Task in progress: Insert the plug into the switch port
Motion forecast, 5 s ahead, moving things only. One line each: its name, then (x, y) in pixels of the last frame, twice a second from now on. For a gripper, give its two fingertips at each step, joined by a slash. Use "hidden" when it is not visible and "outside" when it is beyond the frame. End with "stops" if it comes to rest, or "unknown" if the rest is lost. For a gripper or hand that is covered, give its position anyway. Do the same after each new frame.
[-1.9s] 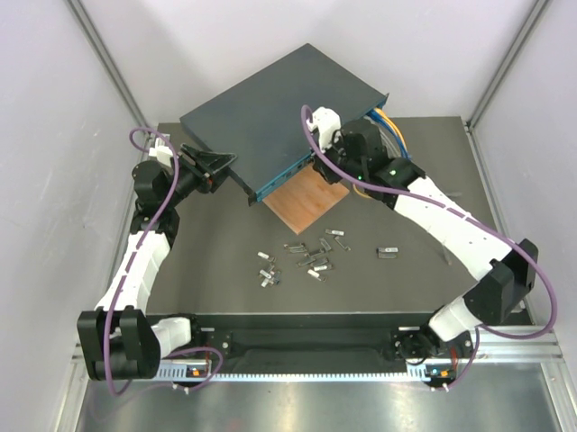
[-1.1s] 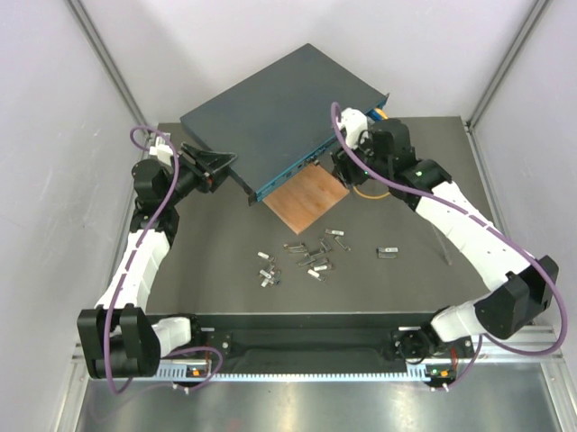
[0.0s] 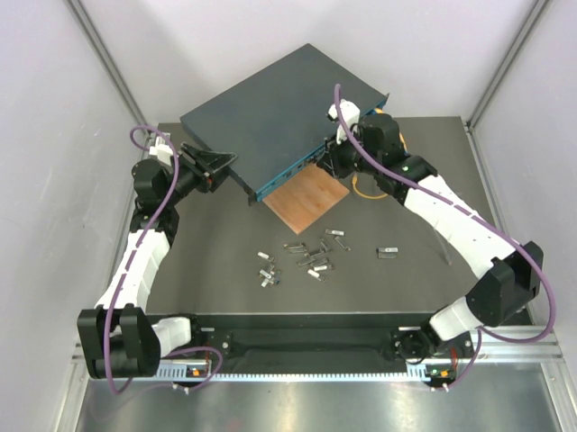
small metal transceiver plug: (342, 243) (342, 243) (342, 243) (342, 243) (342, 243) (342, 243) (342, 243) (342, 243) (354, 237) (375, 195) (385, 169)
robot's left gripper: (234, 166)/(236, 155) (234, 166)/(235, 155) (233, 165)/(235, 155) (233, 166)/(235, 155) (228, 166)/(233, 150) (211, 163)/(215, 149) (204, 159)/(209, 146) (203, 157)/(208, 144) (193, 137)/(202, 129) (232, 109)/(253, 118) (345, 163)/(364, 183)
robot's right gripper: (317, 163)/(321, 160) (315, 163)/(317, 162) (312, 165)/(314, 164) (315, 166)/(318, 164) (351, 203)/(370, 182) (378, 244)/(385, 230) (348, 245)/(354, 237) (339, 246)/(346, 239) (345, 237)/(346, 236) (385, 177)/(386, 177) (389, 158)/(390, 159)

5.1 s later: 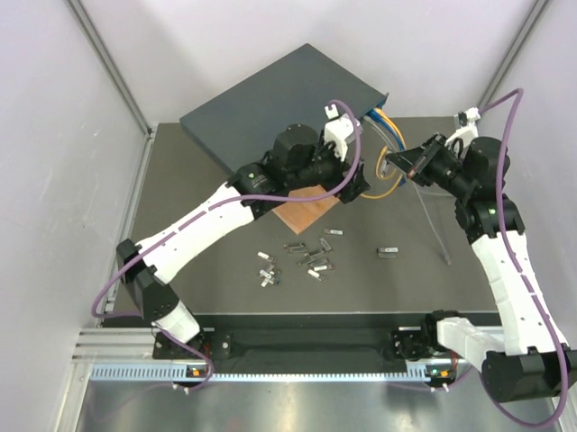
small metal transceiver plug: (385, 167) (376, 169) (370, 169) (355, 174) (356, 208) (352, 247) (354, 263) (354, 266) (353, 266) (350, 255) (345, 221)
robot's left gripper: (349, 168)/(368, 185) (356, 173)/(373, 185) (369, 176)/(374, 179) (356, 187)/(356, 187) (354, 222)/(354, 222) (347, 263)/(347, 263) (348, 282)/(348, 282) (352, 280)/(352, 280) (352, 279)/(352, 279) (354, 209)/(361, 219) (252, 116)/(270, 118)
robot's right gripper: (388, 156)/(389, 157) (380, 157)/(381, 158) (374, 161)/(375, 161) (366, 167)/(390, 165) (379, 227)/(397, 190) (380, 261)/(379, 233) (362, 270)/(356, 249) (356, 266)/(354, 258) (357, 263)/(356, 259) (361, 265)/(361, 261) (351, 234)/(352, 230)

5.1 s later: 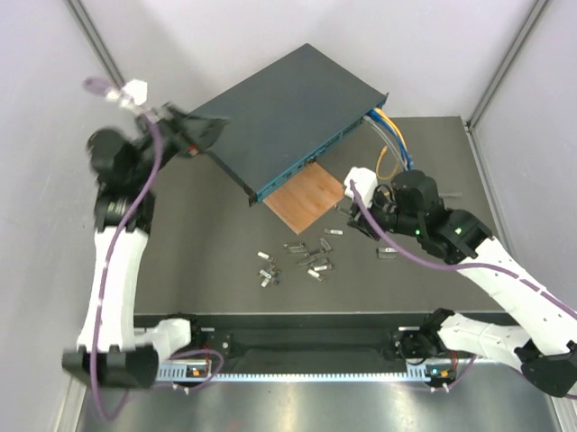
small metal transceiver plug: (343, 212) (331, 177) (326, 166) (322, 162) stops
robot's left gripper: (212, 122)/(229, 118) (205, 177)/(211, 158) (224, 170)/(226, 154) (235, 167)/(237, 157) stops
robot's right gripper: (349, 220)/(351, 216) (339, 192)/(342, 189) (333, 182)/(336, 180) (329, 176)/(332, 174) (328, 176)/(331, 174) (327, 173)/(330, 171) (327, 172)/(330, 169) (327, 172)/(329, 169) (323, 168)/(326, 166) (319, 166)/(322, 163) (317, 168)/(325, 161)

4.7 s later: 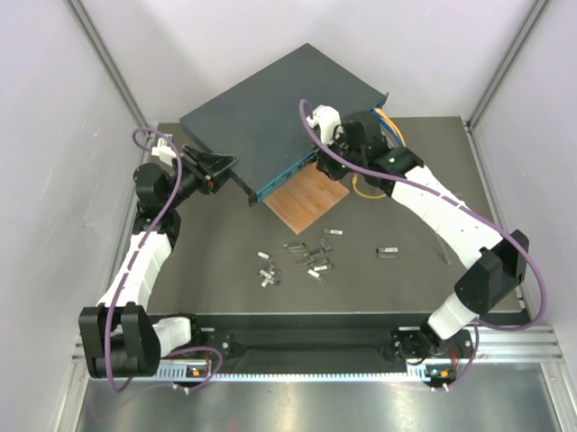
robot's left gripper: (235, 167)/(237, 157) (235, 167)/(237, 157) (236, 167)/(237, 157) (236, 167)/(237, 157) (235, 167)/(237, 157) (235, 167)/(237, 157) (235, 167)/(237, 157) (206, 162)/(208, 144) (187, 166)/(187, 150) stops
robot's right gripper: (319, 166)/(321, 163) (326, 173)/(338, 161) (334, 172)/(339, 168) (324, 162)/(328, 159) (321, 160)/(324, 158) (318, 160)/(321, 159) (319, 163)/(328, 158) (355, 210)/(375, 184) (373, 242)/(380, 227) (343, 236)/(349, 222) (330, 235)/(334, 224)

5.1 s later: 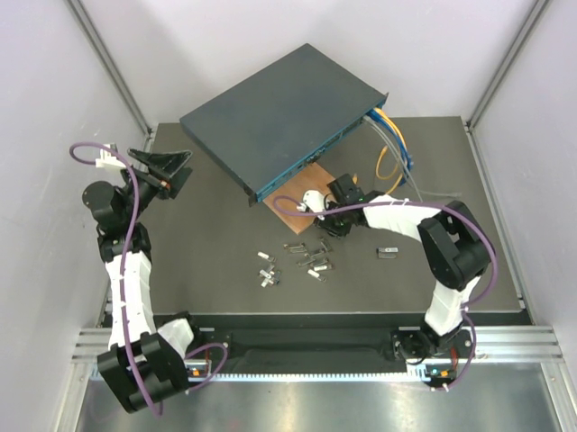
small metal transceiver plug: hidden hidden hidden (371, 149) (371, 144) hidden hidden hidden (351, 239) (354, 239) (356, 234)
robot's left gripper: (189, 167)/(189, 151) (177, 143)/(179, 128) (188, 97)/(199, 89) (322, 138)/(345, 157) (349, 155)/(370, 175) (358, 154)/(363, 158) (348, 171)/(348, 171) (337, 212)/(337, 212) (342, 225)/(342, 225) (345, 219)/(345, 219) (345, 218)/(345, 218)
robot's right gripper: (331, 234)/(333, 227) (341, 238)/(342, 236) (357, 196)/(358, 194) (372, 144)/(373, 143) (371, 137)/(372, 136) (364, 144)/(365, 144) (355, 184)/(370, 171) (364, 231)/(374, 207) (374, 254)/(380, 232) (360, 247)/(365, 228) (356, 240)/(359, 230)

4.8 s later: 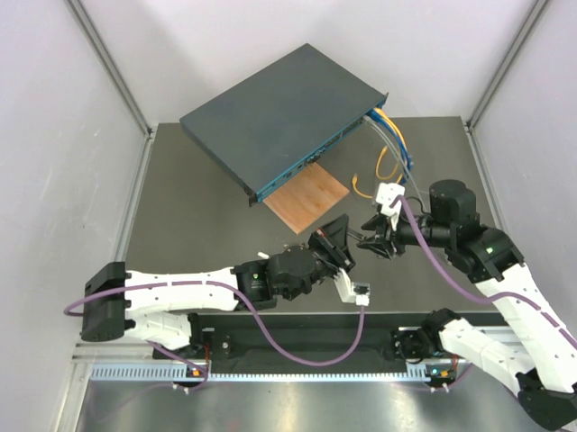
small metal transceiver plug: (356, 235) (356, 234) (360, 222) (365, 196) (363, 169) (344, 168) (333, 161) (329, 159) stops
robot's left gripper: (346, 218)/(346, 219) (344, 217)/(344, 217) (344, 210)/(335, 231) (282, 132)/(311, 161) (191, 151)/(204, 134) (214, 174)/(218, 155) (227, 169)/(229, 154) (231, 164)/(233, 153) stops
robot's right gripper: (357, 242)/(362, 228) (357, 237)/(357, 235) (360, 231)/(361, 228) (375, 205)/(376, 203) (363, 178)/(365, 176) (345, 179)/(347, 177) (337, 168)/(339, 166) (333, 168)/(335, 167) (331, 169)/(333, 168) stops

